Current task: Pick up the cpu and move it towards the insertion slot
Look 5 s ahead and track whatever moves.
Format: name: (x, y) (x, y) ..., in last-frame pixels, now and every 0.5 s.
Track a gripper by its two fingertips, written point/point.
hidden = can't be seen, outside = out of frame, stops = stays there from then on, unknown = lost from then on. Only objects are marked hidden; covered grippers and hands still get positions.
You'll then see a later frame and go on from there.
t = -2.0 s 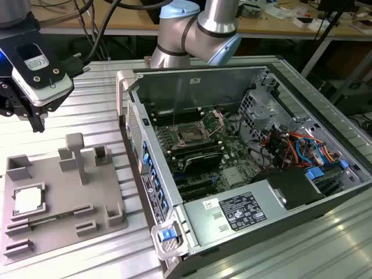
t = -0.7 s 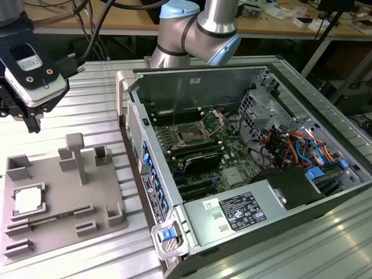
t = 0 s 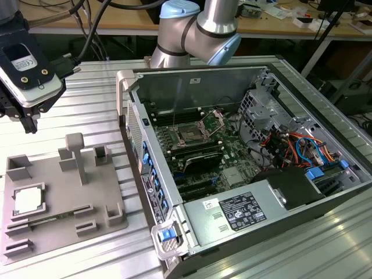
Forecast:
gripper: (35, 135)/(35, 135) (34, 135)/(33, 135) (32, 135)/(31, 135) (29, 136)/(29, 136) (25, 136)/(25, 136) (22, 137)/(22, 137) (19, 138)/(19, 138) (17, 139)/(17, 139) stops

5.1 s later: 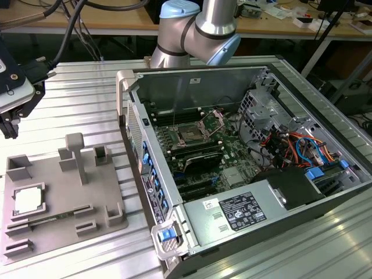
gripper: (17, 140)/(16, 140) (19, 140)/(13, 141) (22, 139)/(11, 141) (25, 139)/(7, 141) (29, 141)/(6, 145) (33, 149)/(5, 154) (31, 158)/(4, 163) (30, 163)/outside (30, 167)/outside (29, 171)/outside (29, 171)/outside

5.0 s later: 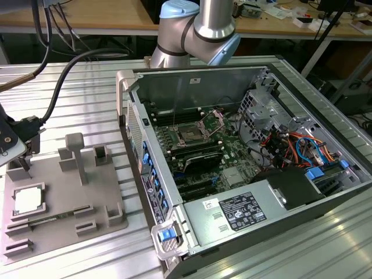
gripper: (29, 171)/outside (29, 171)/outside (29, 171)/outside (31, 174)/outside (34, 178)/outside (37, 180)/outside (38, 183)/(1, 191) (40, 186)/(3, 194) (41, 189)/(5, 198) stops

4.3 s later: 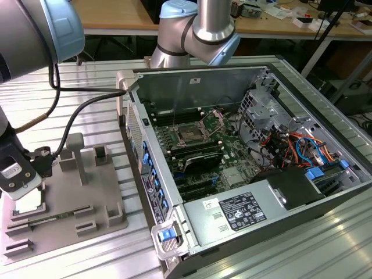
gripper: (42, 190)/(6, 199) (42, 191)/(6, 199) (42, 191)/(6, 199) (44, 195)/(9, 203) (45, 196)/(11, 204) (46, 197)/(12, 205) (47, 198)/(13, 206) (47, 199)/(13, 207) (47, 200)/(14, 208) (48, 200)/(14, 208) (46, 201)/(17, 208)

